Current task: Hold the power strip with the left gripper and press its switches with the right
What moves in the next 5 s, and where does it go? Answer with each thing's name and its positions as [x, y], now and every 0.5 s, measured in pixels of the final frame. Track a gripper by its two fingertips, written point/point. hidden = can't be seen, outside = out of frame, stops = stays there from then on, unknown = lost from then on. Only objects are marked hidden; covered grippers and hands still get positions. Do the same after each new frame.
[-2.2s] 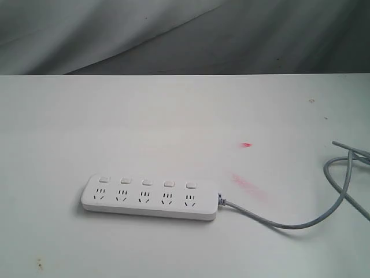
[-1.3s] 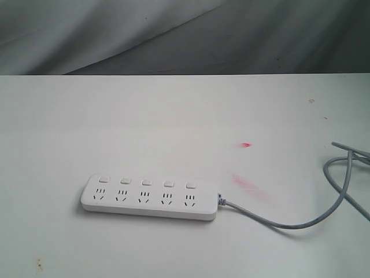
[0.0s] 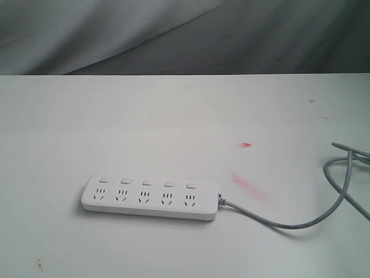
robot's left gripper: outside outside [28, 139]/[26, 158] [76, 160]/[67, 193] [93, 167]/[85, 199] stops

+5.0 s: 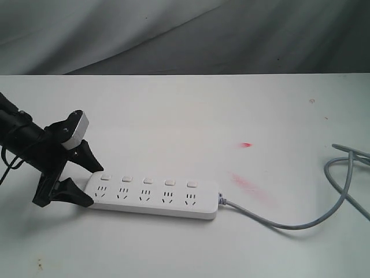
robot's right gripper: outside outside outside [202, 74]/[205, 69] [144, 141]/[154, 121] [112, 165]/[123, 140] [96, 171]/[107, 145] [105, 173]/[115, 147] [106, 176]/[116, 150] [102, 178]/[114, 153] [109, 146]/[119, 119]

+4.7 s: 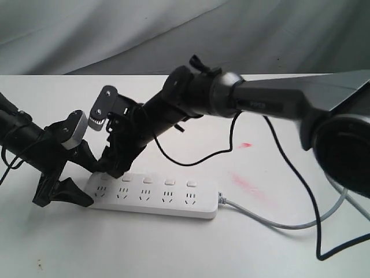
robot's right gripper: [100, 169]/[111, 143] [119, 159]/[129, 132] [121, 165]/[131, 138] [124, 173]/[133, 146] [127, 178]/[137, 151] [129, 148]/[140, 120] [145, 170]/[153, 142] [145, 178]/[155, 151] [147, 178]/[157, 152] [150, 179]/[159, 153] [151, 177]/[161, 150]

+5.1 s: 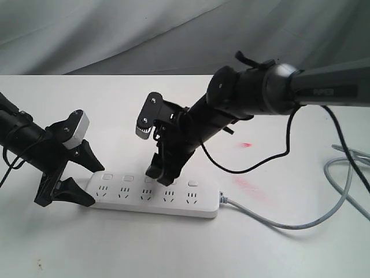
robot's right gripper: [152, 173]/[162, 146] [165, 160]/[174, 134] [169, 177]/[178, 152] [172, 177]/[181, 152] [172, 180]/[181, 154] [167, 177]/[177, 151] [183, 160]/[193, 135] [193, 171]/[204, 146] [193, 180]/[204, 156] [189, 176]/[202, 154] outside

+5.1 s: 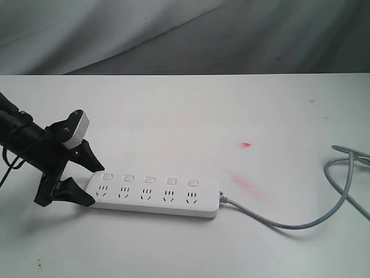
robot's left gripper: [94, 169]/[88, 197] [94, 169]/[88, 197] [94, 169]/[88, 197] [94, 169]/[88, 197] [94, 169]/[88, 196] [94, 169]/[88, 196] [94, 169]/[88, 196] [94, 169]/[88, 196] [94, 169]/[88, 196] [92, 168]/[86, 202] [64, 81]/[69, 92]

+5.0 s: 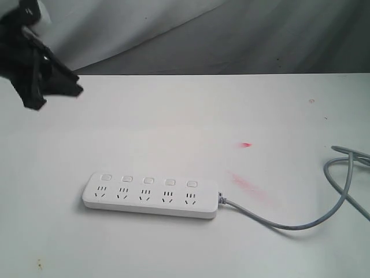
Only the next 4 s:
robot's left gripper: [64, 81]/[69, 92] outside outside outside outside outside outside stops

